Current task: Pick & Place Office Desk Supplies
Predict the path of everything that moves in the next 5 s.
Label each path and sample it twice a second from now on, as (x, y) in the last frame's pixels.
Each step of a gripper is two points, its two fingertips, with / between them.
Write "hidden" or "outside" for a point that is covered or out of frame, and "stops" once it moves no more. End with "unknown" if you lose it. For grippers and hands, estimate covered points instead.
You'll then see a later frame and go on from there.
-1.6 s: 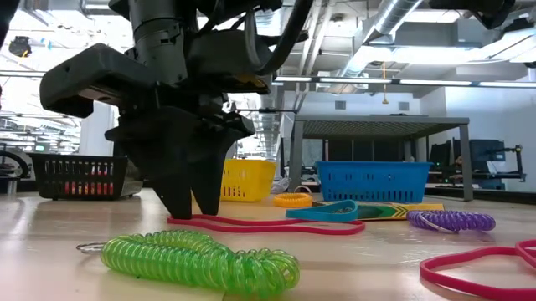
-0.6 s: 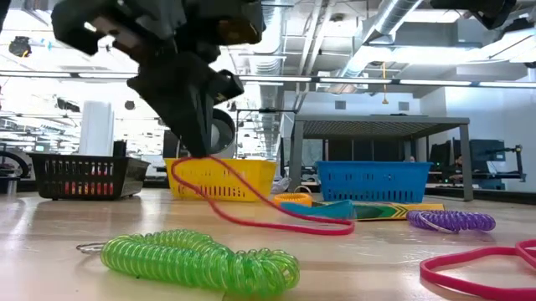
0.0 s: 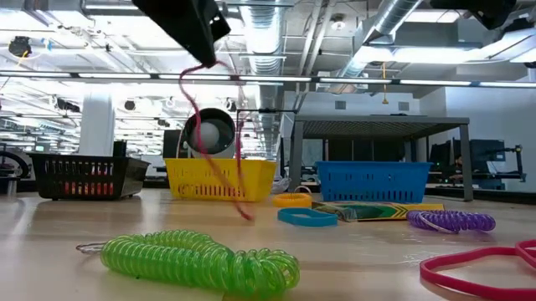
pink rubber band: (216, 138) (222, 107) (228, 75) (221, 100) (219, 121) (217, 140) (219, 160) hidden hidden hidden hidden
robot's left gripper: (210, 66)/(210, 66) (222, 35)/(222, 35) (226, 27)/(226, 27) (222, 60)/(222, 60) (216, 87)/(216, 87) (216, 109)/(216, 109) (221, 129)/(221, 128) (224, 157)/(224, 157) (227, 155)/(226, 151) (237, 55)/(235, 35) (210, 20)/outside
robot's right gripper: outside/(433, 3) outside/(433, 3) outside/(433, 3) outside/(433, 3) outside/(433, 3) outside/(433, 3) outside/(432, 3) outside/(433, 4) outside/(433, 5) outside/(395, 9) (333, 2)/(339, 34)

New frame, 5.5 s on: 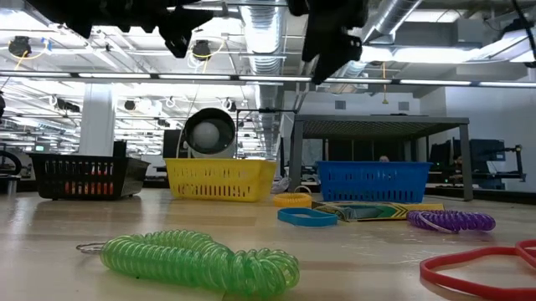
orange coil keychain: (292, 200) (292, 200) (292, 200) (292, 200) (292, 200) (292, 200) (292, 198) (294, 187) (299, 161) (288, 101) (268, 59)
robot's left gripper: (212, 15)/outside (211, 21)/(202, 6) (210, 23)/(202, 9) (210, 23)/(202, 9) (210, 23)/(202, 9) (210, 24)/(202, 10) (210, 24)/(202, 10) (210, 24)/(202, 10) (210, 24)/(202, 10) (210, 28)/(203, 11) (230, 32)/(222, 12)
robot's right gripper: (305, 65)/(315, 86) (301, 128)/(309, 141) (301, 165)/(305, 172) (290, 166)/(293, 172) (288, 184)/(291, 189) (289, 192)/(291, 196) (287, 199)/(287, 199) (295, 196)/(295, 196) (290, 157)/(290, 157) (283, 103)/(283, 103) (258, 51)/(258, 51)

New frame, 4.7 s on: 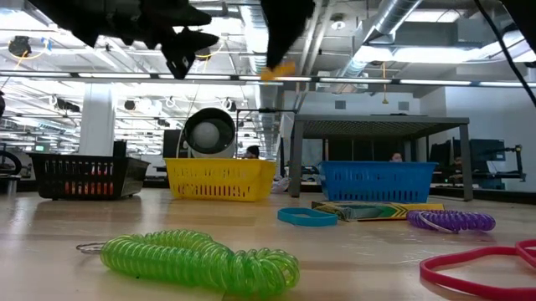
orange coil keychain: (277, 71) (262, 50) hidden hidden hidden hidden hidden hidden (212, 2) (154, 1) (129, 11)
robot's left gripper: (217, 39)/(211, 22) (236, 37)/(227, 17) (238, 14)/outside outside outside outside outside outside outside (162, 2)/(162, 1) (148, 13)/(148, 12)
robot's right gripper: (268, 71)/(268, 71) (256, 49)/(256, 49) (273, 6)/(273, 6) outside outside outside outside outside outside outside outside

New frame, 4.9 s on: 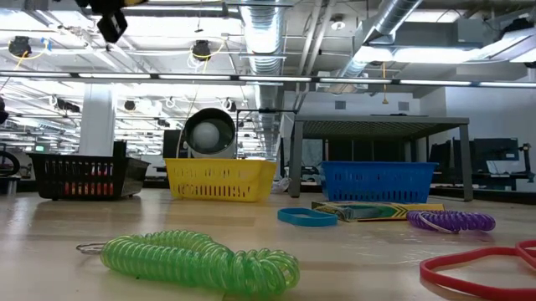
orange coil keychain: (131, 0) (117, 57) (106, 110) (99, 148) (95, 166) hidden hidden hidden hidden hidden hidden
robot's left gripper: outside (129, 69)/(129, 68) (112, 123)/(112, 122) (107, 150)/(107, 150) (96, 166)/(98, 165) (103, 146)/(110, 141) (65, 83)/(64, 55) (9, 88)/outside outside outside outside
robot's right gripper: outside (397, 17)/(396, 40) (398, 57)/(399, 77) (396, 61)/(396, 81) (396, 59)/(395, 78) (395, 59)/(393, 77) (394, 57)/(392, 76) (391, 50)/(389, 70) stops

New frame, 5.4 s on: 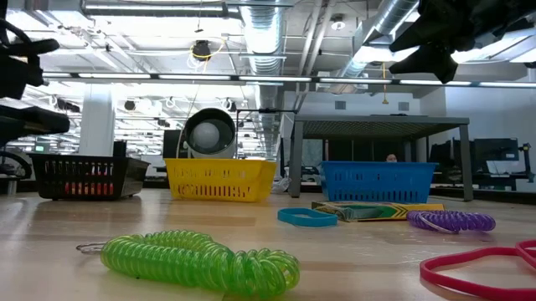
blue rubber band: hidden hidden hidden (33, 139) (114, 99) (196, 59) (220, 68) (221, 86) (213, 113) (212, 140) (214, 142)
robot's left gripper: outside outside outside (24, 113)/(24, 113) (173, 59)/(173, 59) (213, 46)/(213, 46) (220, 79)/(220, 79) (225, 76)/(225, 76) (218, 113)/(218, 113) (216, 134)/(216, 134) (216, 134)/(217, 132)
robot's right gripper: (389, 51)/(389, 71) (388, 51)/(389, 71) (388, 51)/(389, 71) (387, 47)/(387, 68) (387, 47)/(387, 68) (387, 47)/(387, 67) (377, 46)/(379, 64) (376, 50)/(378, 67) stops

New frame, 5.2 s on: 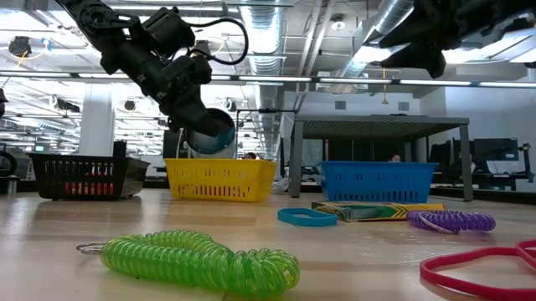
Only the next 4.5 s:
green coil keychain: (198, 262) (198, 262) (198, 262) (198, 262) (198, 262) (198, 262) (209, 262) (219, 263) (252, 251) hidden
robot's left gripper: (216, 135)/(217, 132) (226, 123)/(227, 111) (236, 61)/(227, 45) (234, 41)/(221, 28) (234, 58)/(198, 27) (191, 90)/(115, 47) (206, 224)/(121, 227) (215, 239)/(155, 251) (193, 241)/(190, 242) (230, 33)/(229, 32)
robot's right gripper: (378, 47)/(379, 65) (380, 44)/(380, 63) (380, 44)/(380, 63) (377, 39)/(378, 58) (366, 45)/(368, 64) (371, 31)/(369, 54) (390, 7)/(381, 37) outside/(382, 30) stops

